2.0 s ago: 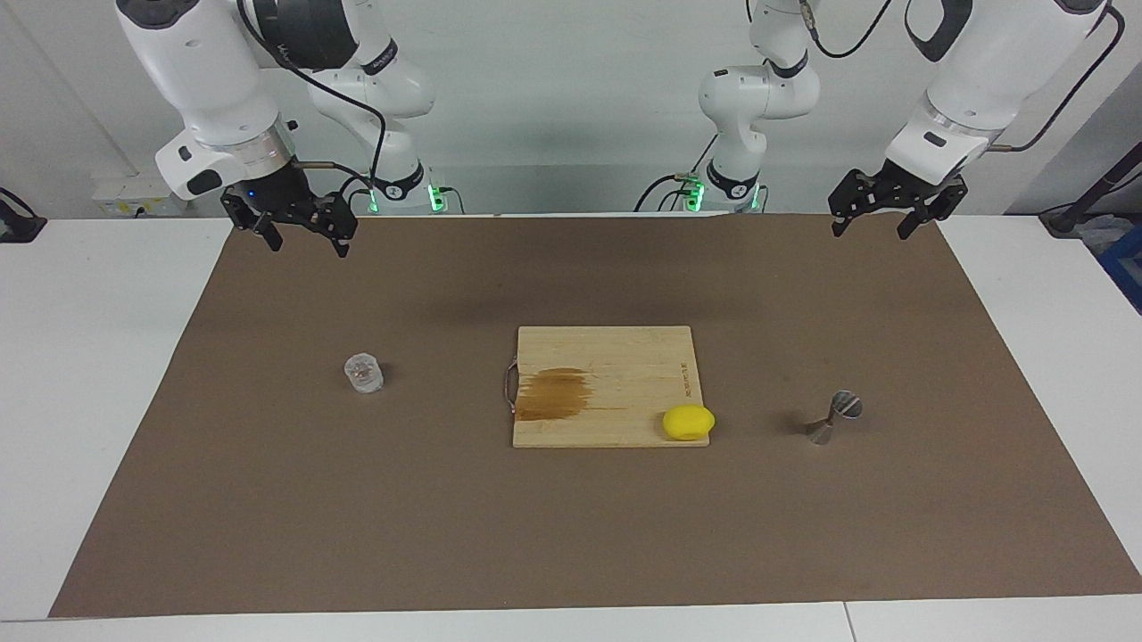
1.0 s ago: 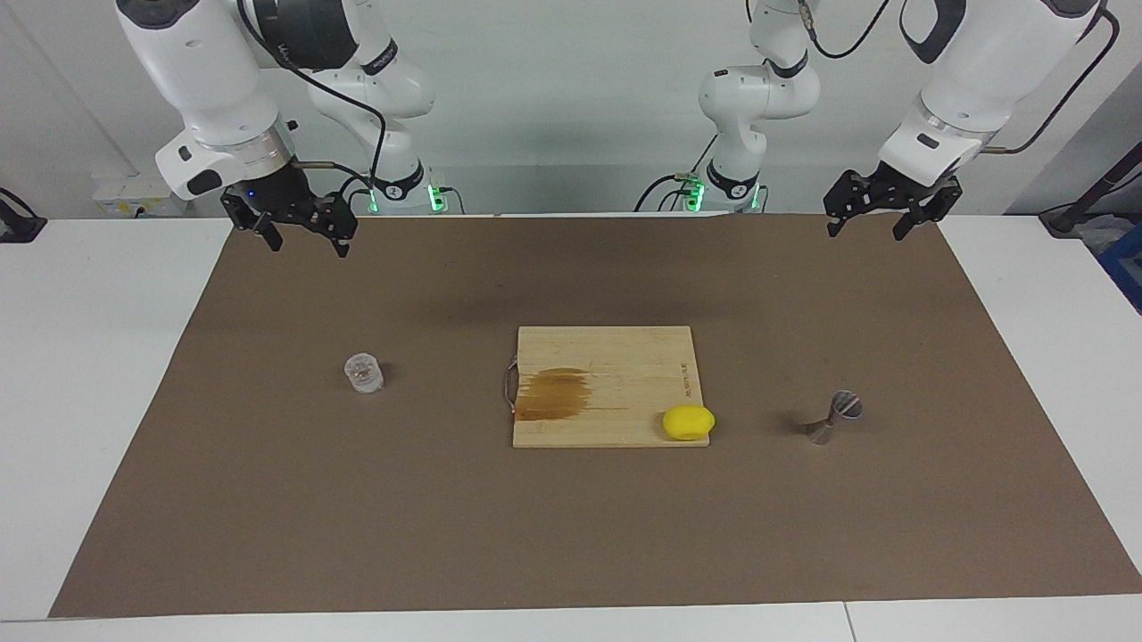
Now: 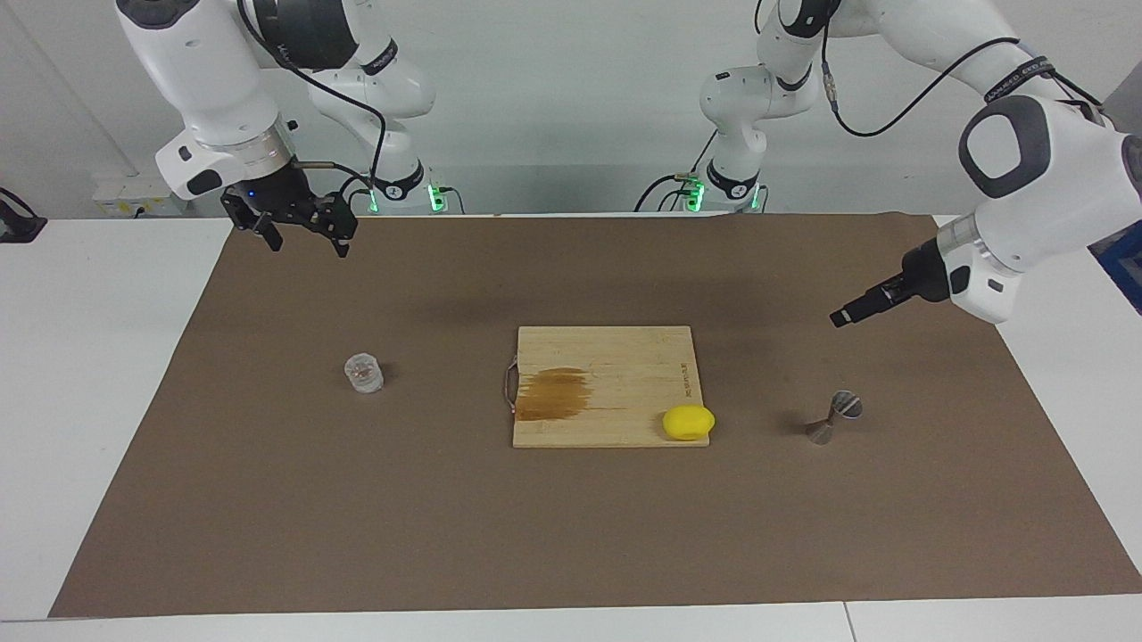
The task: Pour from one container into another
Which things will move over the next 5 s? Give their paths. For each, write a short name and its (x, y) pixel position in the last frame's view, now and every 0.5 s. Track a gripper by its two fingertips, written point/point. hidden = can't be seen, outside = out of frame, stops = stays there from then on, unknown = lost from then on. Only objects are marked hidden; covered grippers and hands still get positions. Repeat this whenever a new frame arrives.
metal jigger: (833, 417) (833, 417) (833, 417) (833, 417) (833, 417) (833, 417) (832, 417) (824, 415) (789, 401) (667, 364) (586, 364)
robot's left gripper: (854, 329)/(877, 306) (899, 366)/(872, 325) (887, 389)/(847, 347) (871, 402)/(829, 361) (871, 417)/(827, 378) (871, 422)/(825, 384) (866, 423)/(827, 391) (853, 420)/(829, 399) (815, 405)/(793, 380) (683, 364)/(672, 339) (592, 359)/(581, 337)

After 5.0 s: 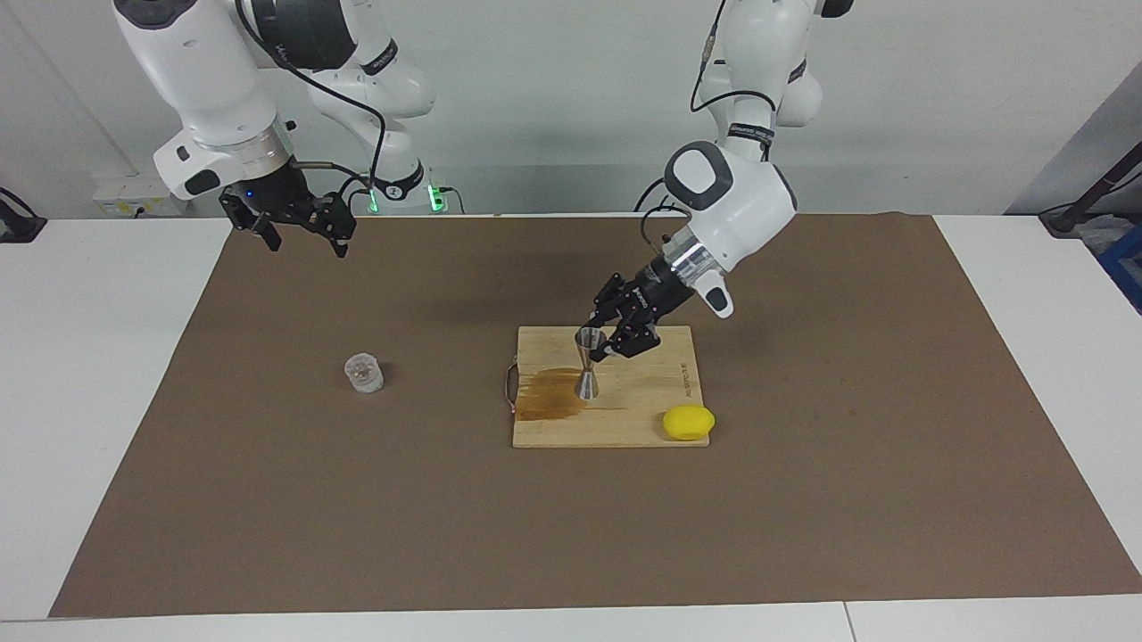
metal jigger: (587, 364) (553, 362) (556, 367) stops
robot's left gripper: (595, 359)/(584, 338) (555, 358)/(544, 338) (559, 366)/(549, 347) (564, 369)/(547, 335) (567, 356)/(549, 318) (611, 336)/(607, 295) (686, 332)/(702, 298) (760, 331)/(798, 310) (832, 311)/(884, 305) (838, 246)/(897, 245) (828, 234)/(888, 236)
robot's right gripper: (279, 246)/(340, 252) (255, 246)/(312, 259) (296, 271)/(325, 303) (316, 324)/(319, 367) (329, 343)/(314, 388) (347, 352)/(332, 394) (360, 360)/(346, 402) (368, 359)/(353, 401) (373, 359)/(358, 400) (376, 371)/(368, 394) (379, 370)/(369, 393)

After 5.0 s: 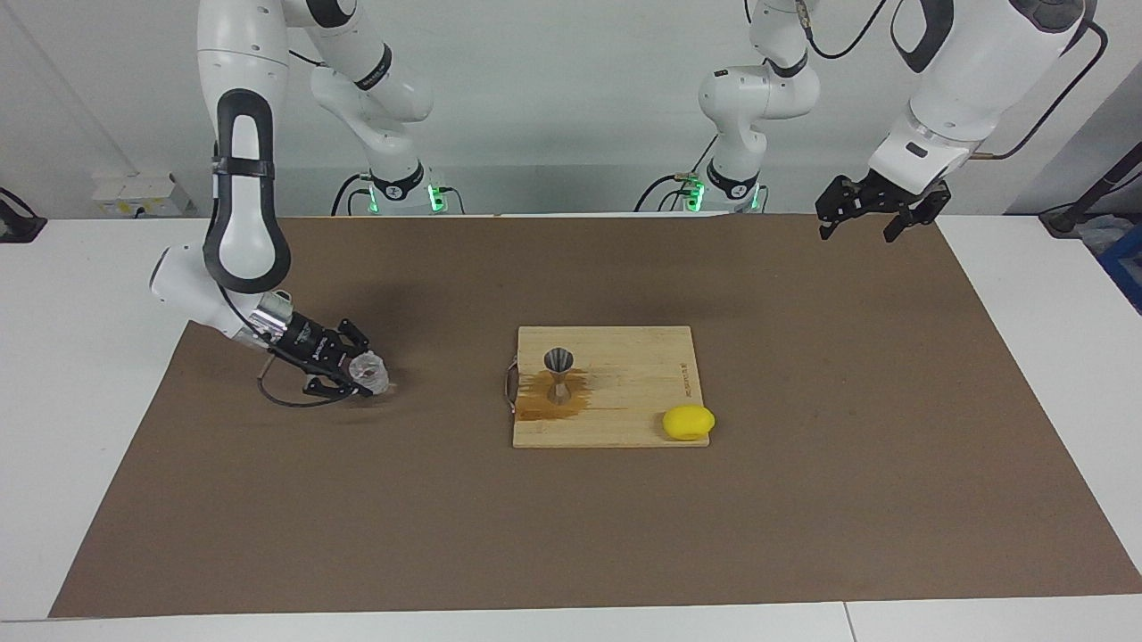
small clear glass: (369, 373) (423, 371) (465, 365) (498, 362) (515, 358) (528, 356) stops
robot's right gripper: (381, 371)/(371, 394) (435, 369)/(425, 393) (475, 361)/(467, 386) (502, 360)/(496, 386) (518, 358)/(514, 383) (529, 354)/(528, 378) stops

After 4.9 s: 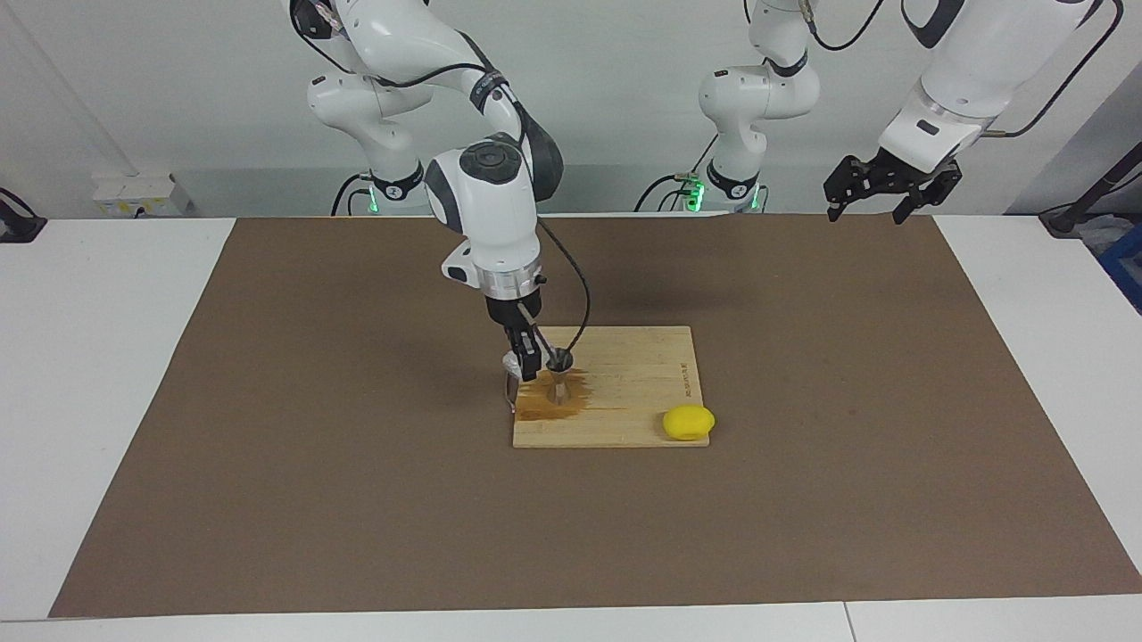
small clear glass: (525, 360) (529, 357) (500, 367) (472, 376) (443, 385) (407, 384) (383, 381) (369, 378) stops
robot's right gripper: (520, 357)/(529, 378) (528, 353)/(536, 375) (526, 356)/(530, 379) (504, 371)/(502, 397) (450, 382)/(446, 407) (413, 380)/(410, 404) (390, 378)/(387, 401) (379, 375)/(375, 398) (348, 355)/(346, 396) (313, 333)/(327, 365) (324, 327)/(366, 341)

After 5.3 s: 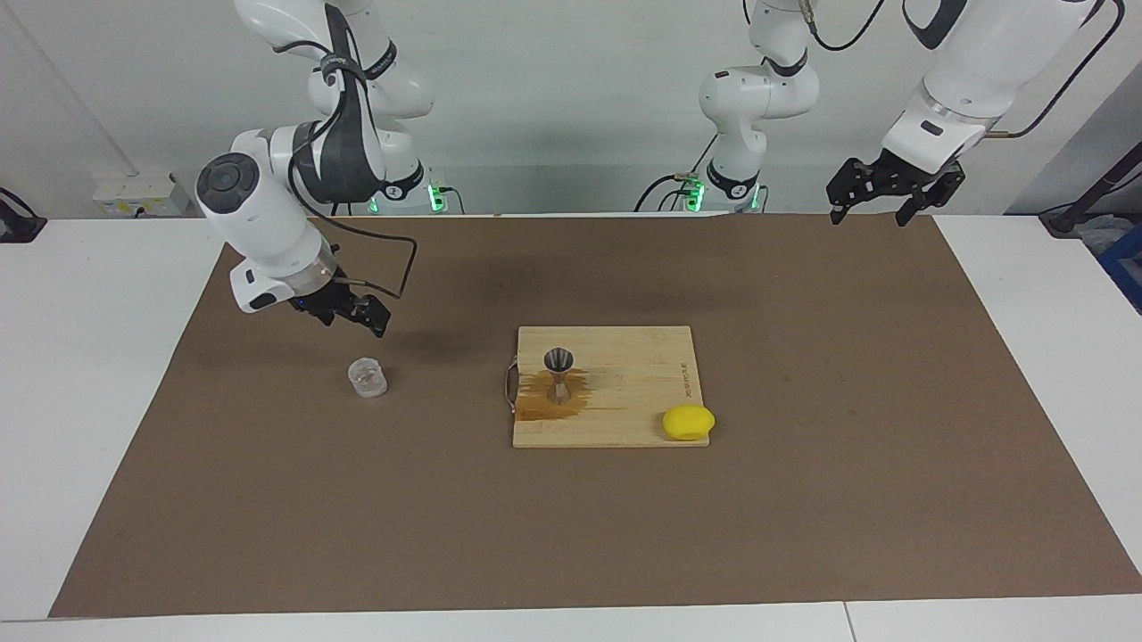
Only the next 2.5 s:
robot's right gripper: (332, 320)/(381, 330) (306, 278)/(368, 286) (287, 249)/(350, 260) (283, 249)/(344, 260) (288, 248)/(350, 256) (296, 247)/(357, 253)

